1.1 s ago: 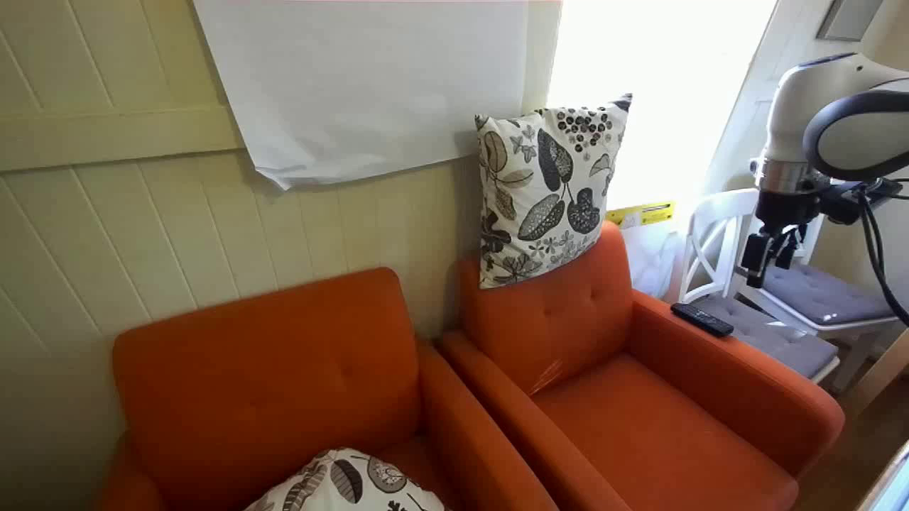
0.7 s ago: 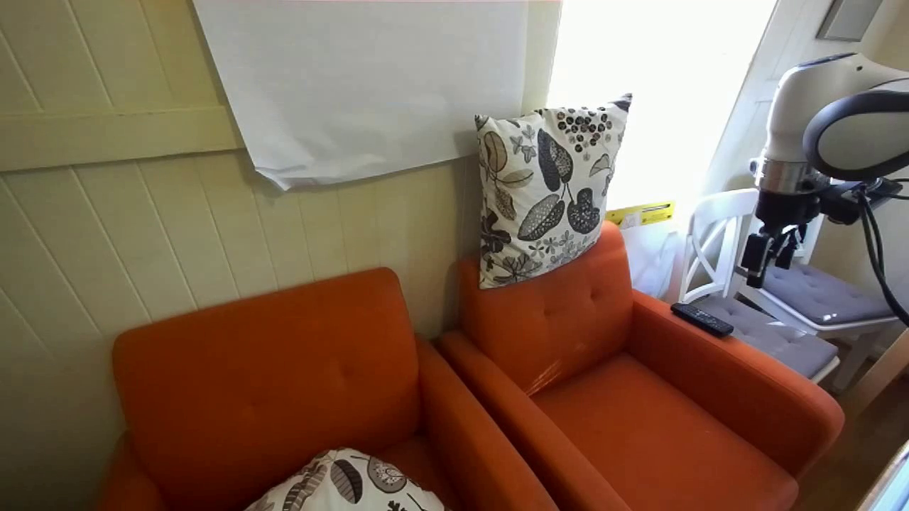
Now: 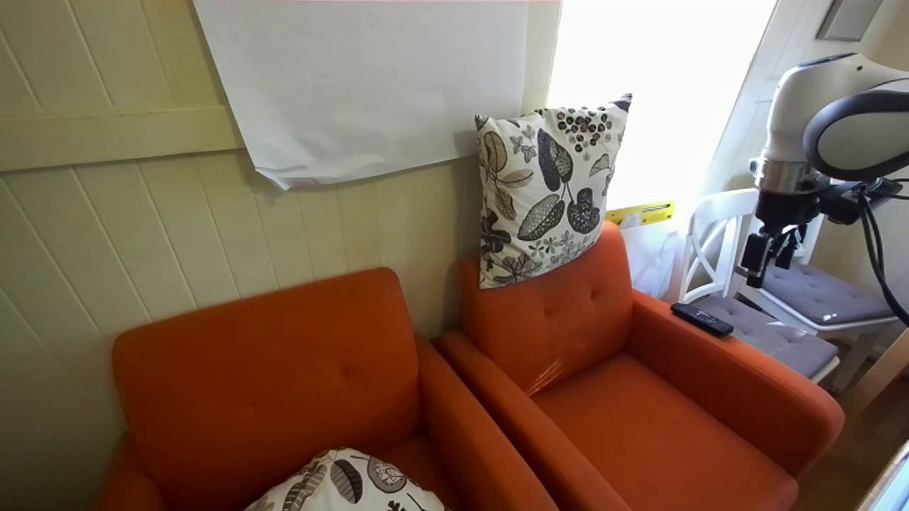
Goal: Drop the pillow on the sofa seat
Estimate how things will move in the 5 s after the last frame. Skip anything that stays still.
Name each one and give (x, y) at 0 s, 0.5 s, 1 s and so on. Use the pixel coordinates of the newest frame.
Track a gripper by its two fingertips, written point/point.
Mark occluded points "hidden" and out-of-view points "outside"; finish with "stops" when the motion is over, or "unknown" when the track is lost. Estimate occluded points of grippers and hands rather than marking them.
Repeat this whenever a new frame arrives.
gripper: (782, 267)/(755, 285) (735, 266)/(713, 285) (663, 252)/(640, 266) (658, 252)/(635, 265) (658, 252)/(635, 265) (657, 219)/(633, 234) (637, 166)/(610, 177) (615, 128)/(586, 135) (613, 128)/(584, 135) (597, 107)/(567, 112) (571, 97)/(553, 98)

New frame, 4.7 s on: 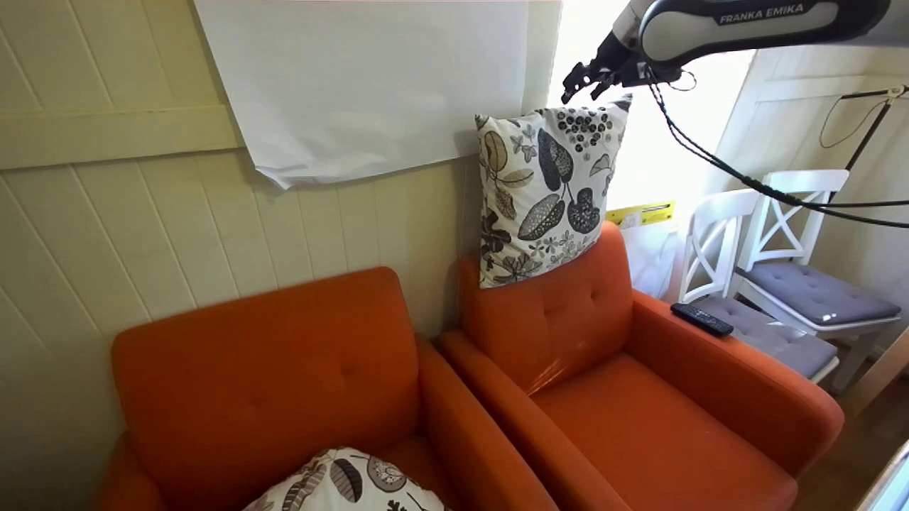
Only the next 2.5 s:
white leaf-patterned pillow: (550, 192) (550, 192) (553, 194) (576, 208) (596, 248) (606, 360)
gripper: (592, 97)/(564, 101) (559, 99)/(547, 100) (547, 118)/(547, 118) (569, 126)/(568, 126) (584, 141)/(583, 141) (601, 150)/(596, 151)

